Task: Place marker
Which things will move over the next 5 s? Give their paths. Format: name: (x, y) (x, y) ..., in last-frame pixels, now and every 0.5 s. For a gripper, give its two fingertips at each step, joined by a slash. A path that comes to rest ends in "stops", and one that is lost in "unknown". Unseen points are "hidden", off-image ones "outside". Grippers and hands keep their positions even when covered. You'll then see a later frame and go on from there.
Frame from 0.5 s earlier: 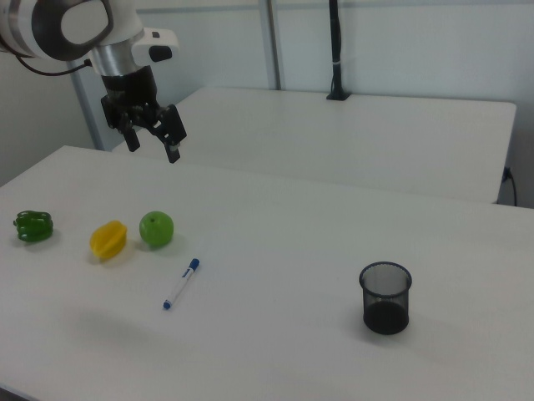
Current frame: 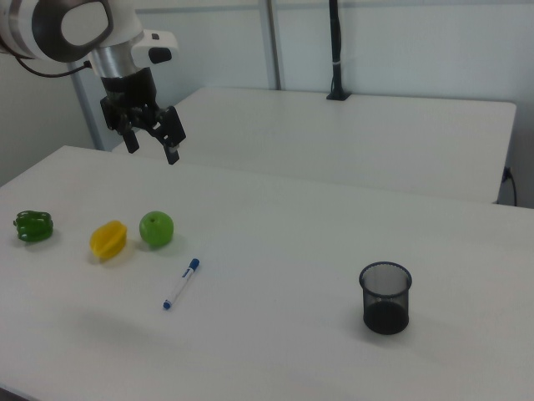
blue and white marker: (182, 284) (182, 284) (182, 284) (182, 284) (182, 284) (182, 284) (183, 284) (184, 283) (178, 266) (170, 231) (197, 213)
gripper: (173, 161)/(136, 151) (172, 163)/(135, 153) (173, 177)/(131, 172) (185, 211)/(144, 206) (196, 234)/(160, 228) (201, 262)/(168, 257) (204, 274)/(177, 270) (193, 276)/(187, 275) (195, 263)/(189, 262) (172, 218)/(166, 216) (172, 182)/(165, 180)

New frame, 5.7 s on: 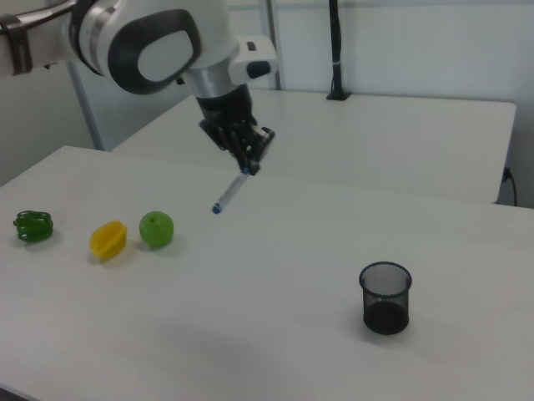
blue and white marker: (235, 186) (314, 201) (393, 216) (394, 238) (390, 261) (386, 280) (387, 284) (388, 287) stops
gripper: (255, 171)/(248, 169) (342, 187)/(335, 184) (407, 203)/(400, 200) (417, 234)/(411, 231) (403, 241)/(397, 237) (397, 252)/(384, 244) (400, 246)/(368, 225) (344, 206)/(308, 183) (250, 167)/(217, 135) (157, 133)/(129, 110) (150, 158)/(118, 144)

